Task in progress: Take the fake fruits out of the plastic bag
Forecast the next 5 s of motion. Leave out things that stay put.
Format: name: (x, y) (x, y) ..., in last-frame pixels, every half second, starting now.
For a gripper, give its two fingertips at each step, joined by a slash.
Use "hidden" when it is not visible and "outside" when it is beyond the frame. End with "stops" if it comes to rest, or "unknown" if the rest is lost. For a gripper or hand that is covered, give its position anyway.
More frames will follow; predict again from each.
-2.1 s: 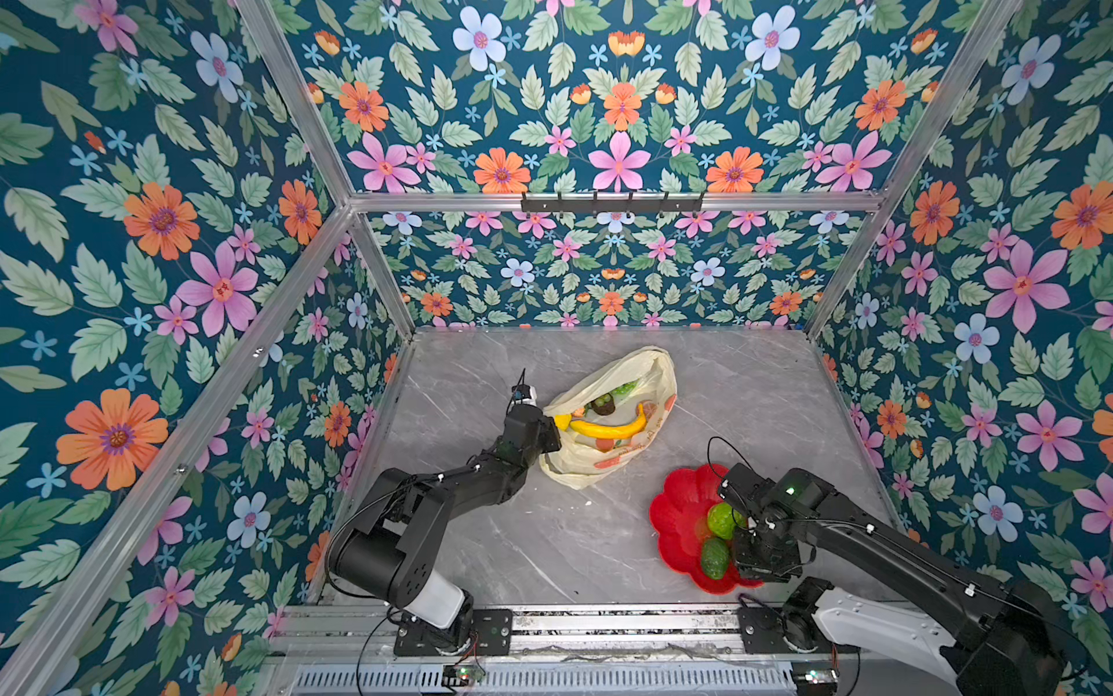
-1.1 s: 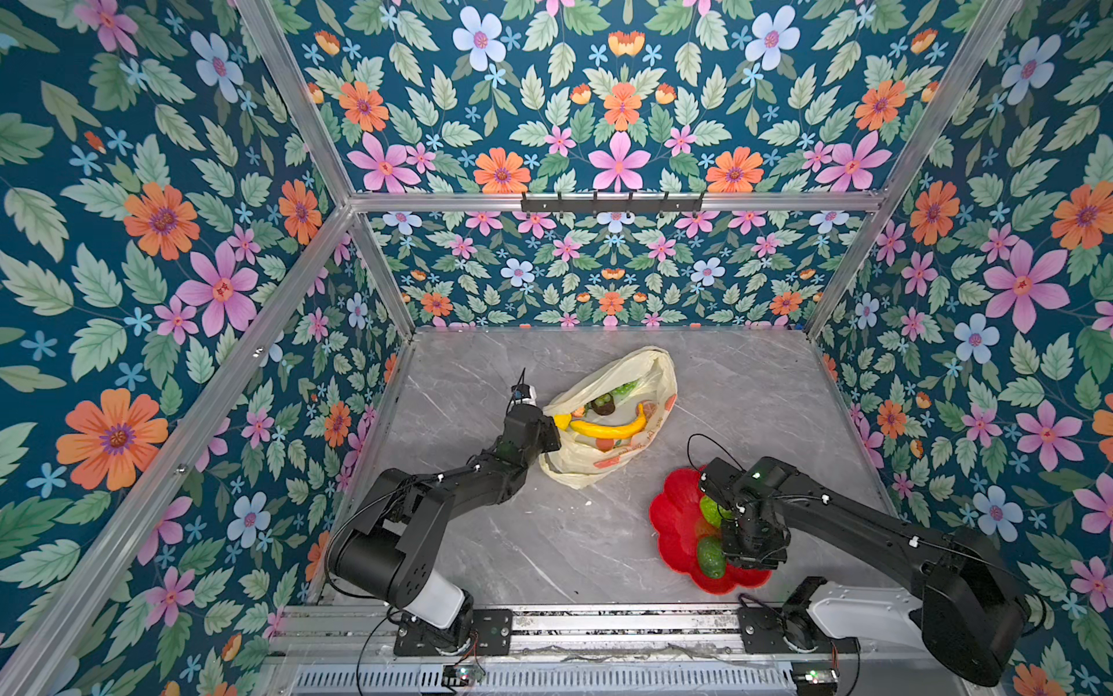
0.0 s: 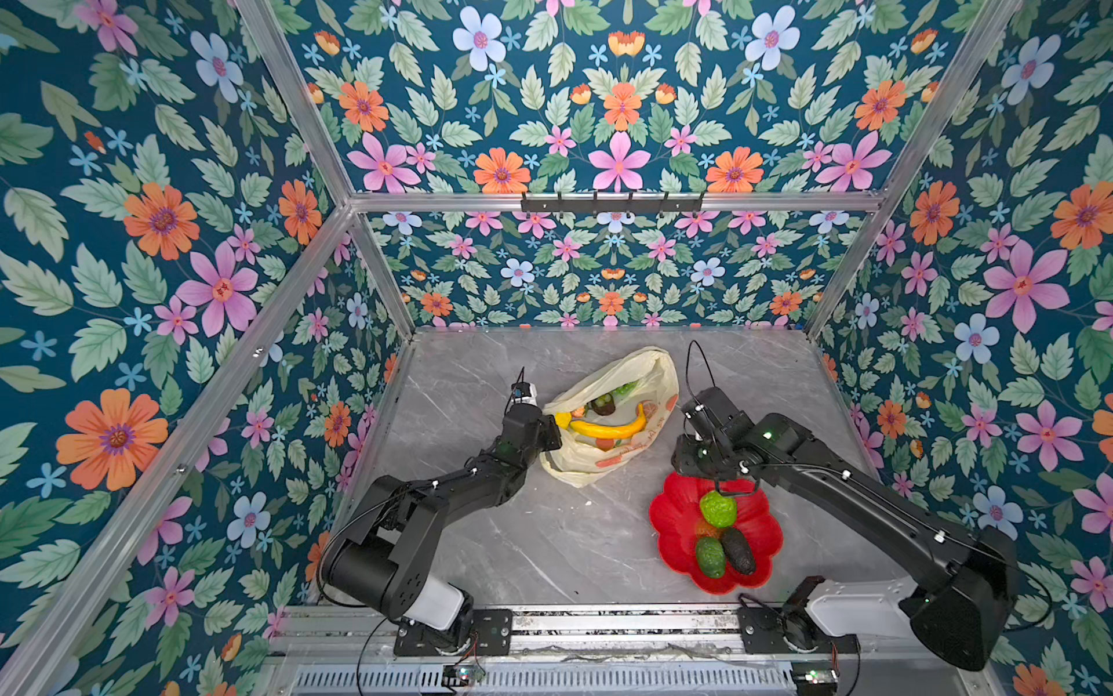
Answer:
dark mangosteen: (602, 404) (602, 404) (602, 404) (602, 404) (603, 405) (603, 406) (604, 408) (609, 410) (629, 425) (667, 459) (680, 482)
robot's right gripper: (672, 461)/(693, 464) (610, 417)/(624, 417) (604, 402)/(613, 401) (603, 391)/(611, 390) (601, 388)/(608, 387) (600, 390)/(607, 389) (601, 392)/(604, 391) (604, 393)/(606, 393) (617, 394)/(619, 394) (662, 430)/(665, 430) (685, 487)/(687, 488)

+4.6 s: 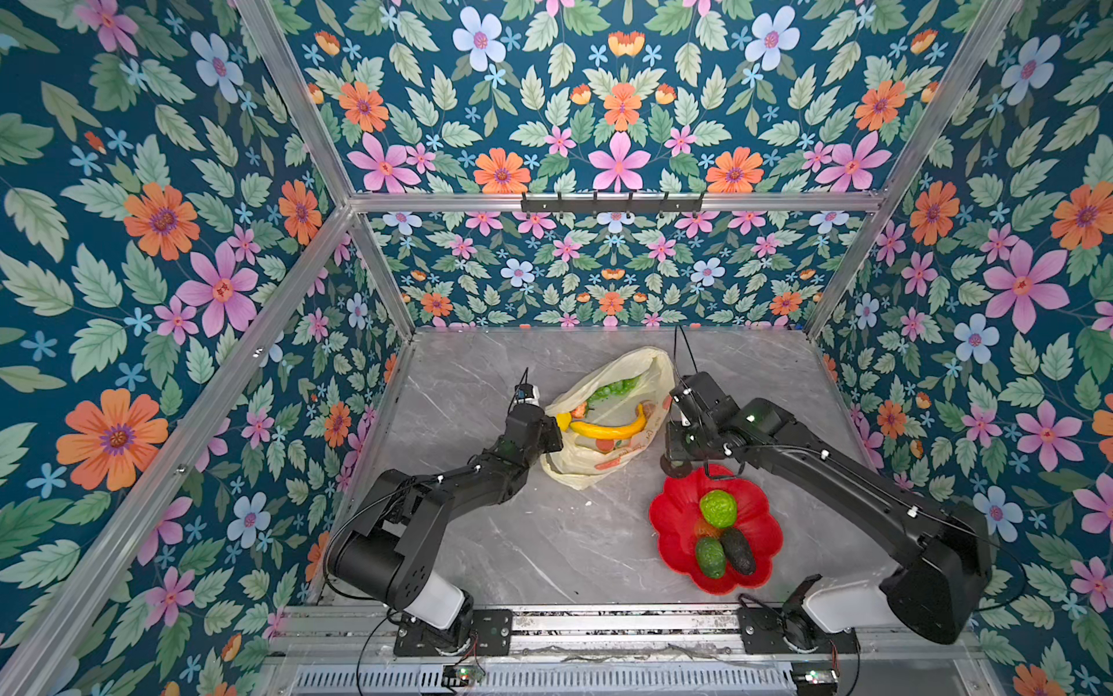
dark mangosteen: (675, 466) (681, 486) (688, 506) (692, 519) stops
robot's right gripper: (671, 445)/(674, 445) (685, 495)/(688, 495) (683, 499)/(686, 499) (687, 502)/(690, 502) (682, 497)/(696, 497) (642, 452)/(658, 453) (583, 423)/(598, 423) (564, 420)/(579, 420) (547, 413)/(567, 413) stops

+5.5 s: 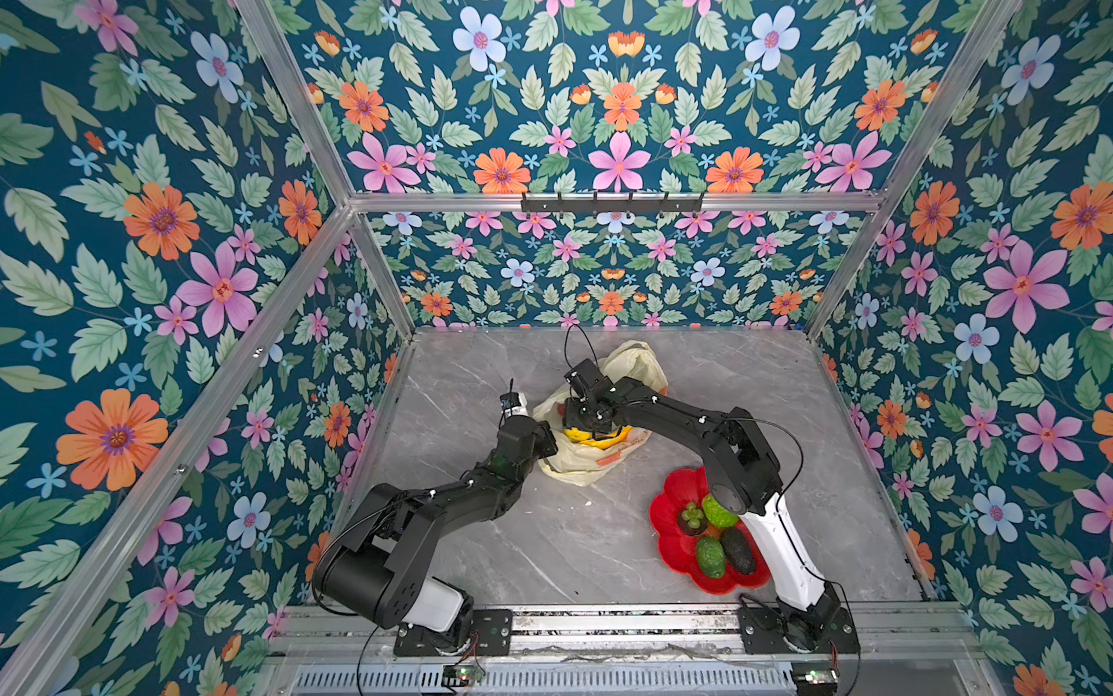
round yellow fruit: (574, 430) (585, 429) (617, 448) (656, 480) (668, 507) (680, 534) (687, 549) stops
robot's right gripper: (565, 419)/(588, 422) (570, 414)/(593, 416) (593, 422)/(617, 422) (643, 477)/(669, 473) (662, 530)/(688, 520) (668, 547)/(694, 535) (673, 557)/(700, 542) (672, 557)/(703, 539) (664, 529)/(698, 512) (627, 437)/(656, 436) (595, 403)/(613, 412)

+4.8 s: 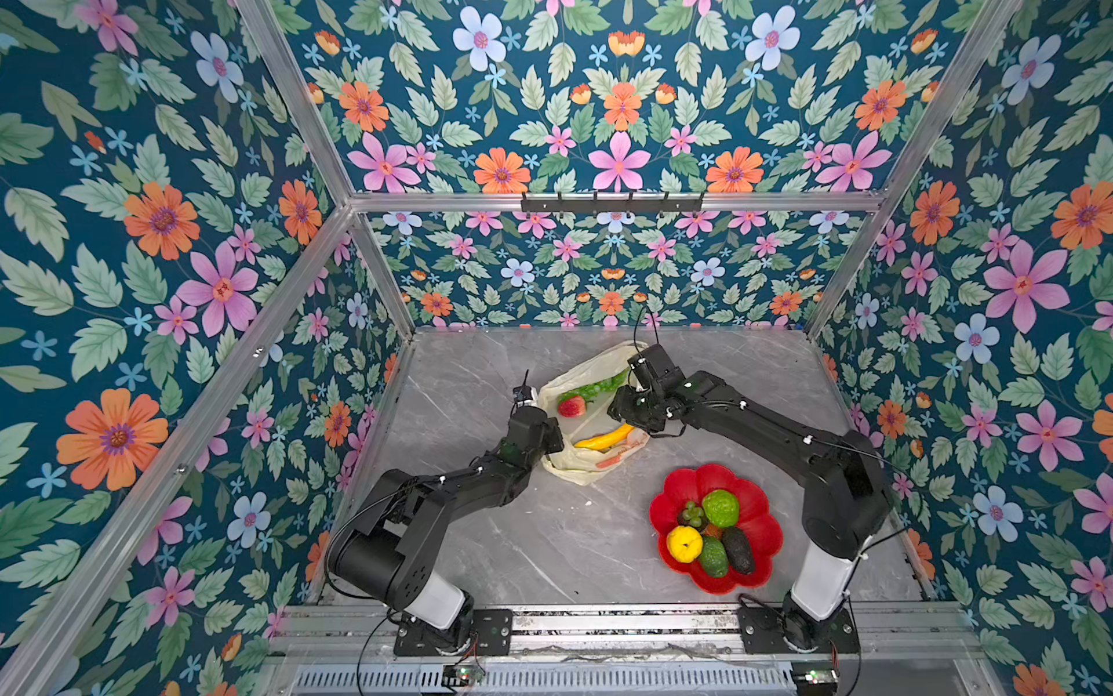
red peach: (570, 405) (570, 405) (570, 405) (571, 405) (572, 405) (575, 406) (591, 411) (606, 416) (647, 432) (729, 477) (762, 503)
robot's right gripper: (609, 411)/(630, 418) (589, 401)/(605, 411) (587, 401)/(597, 409) (591, 397)/(599, 404) (590, 393)/(594, 397) (591, 395)/(592, 397) (593, 391)/(594, 392) (605, 396)/(606, 396) (661, 411)/(663, 411) (742, 458)/(743, 458) (777, 487)/(778, 487)

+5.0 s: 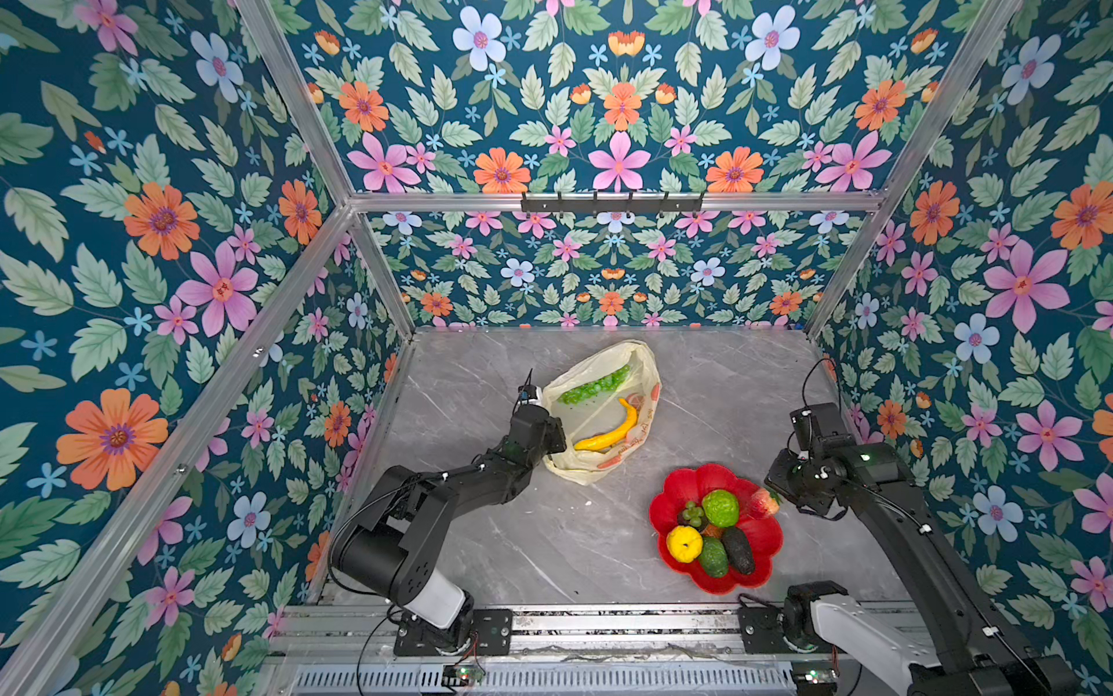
robot's right gripper: (777, 486)/(778, 487) (774, 504)/(775, 505) (764, 503)/(765, 504) (756, 498)/(763, 503) (745, 473)/(765, 485) (658, 417)/(681, 420) (619, 406)/(639, 407) (625, 412)/(644, 413) (623, 416)/(639, 417) (626, 413)/(636, 414) (627, 401)/(637, 402)

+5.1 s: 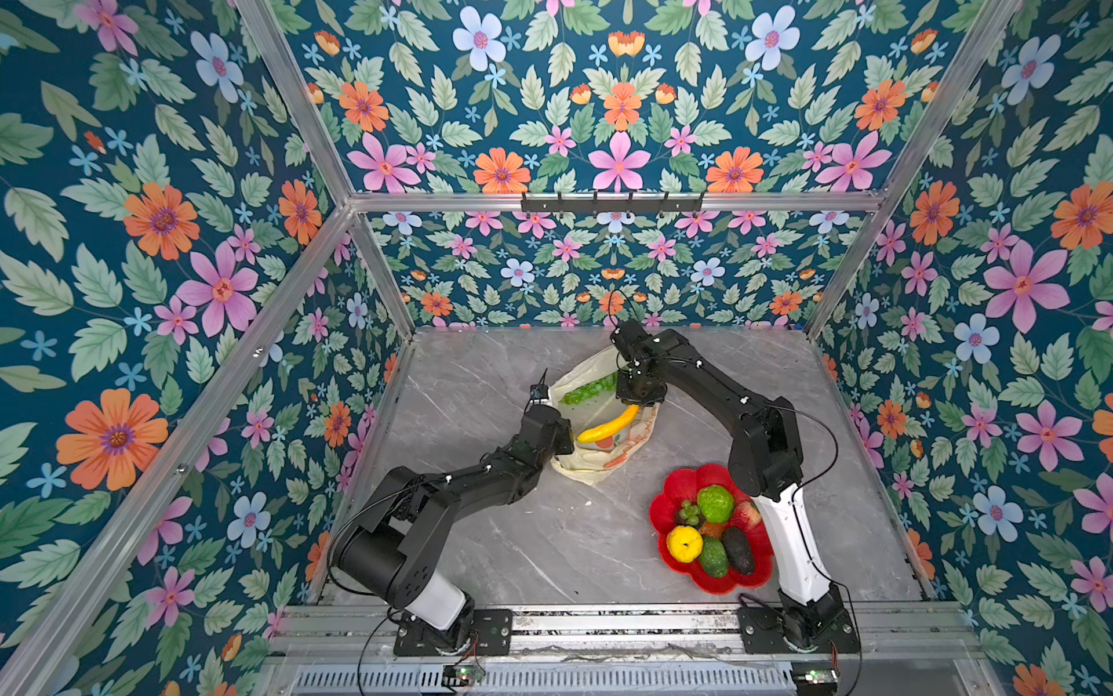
yellow banana: (612, 421) (654, 449) (707, 517) (732, 557) (735, 568) (729, 569) stops
robot's right gripper: (628, 400)/(638, 401) (667, 420)/(678, 420) (727, 492)/(739, 493) (764, 542)/(777, 547) (764, 554)/(776, 560) (758, 556)/(770, 562) (755, 555)/(767, 560) (747, 540)/(770, 551) (747, 523)/(775, 535) (687, 445)/(715, 454) (614, 412)/(640, 421)

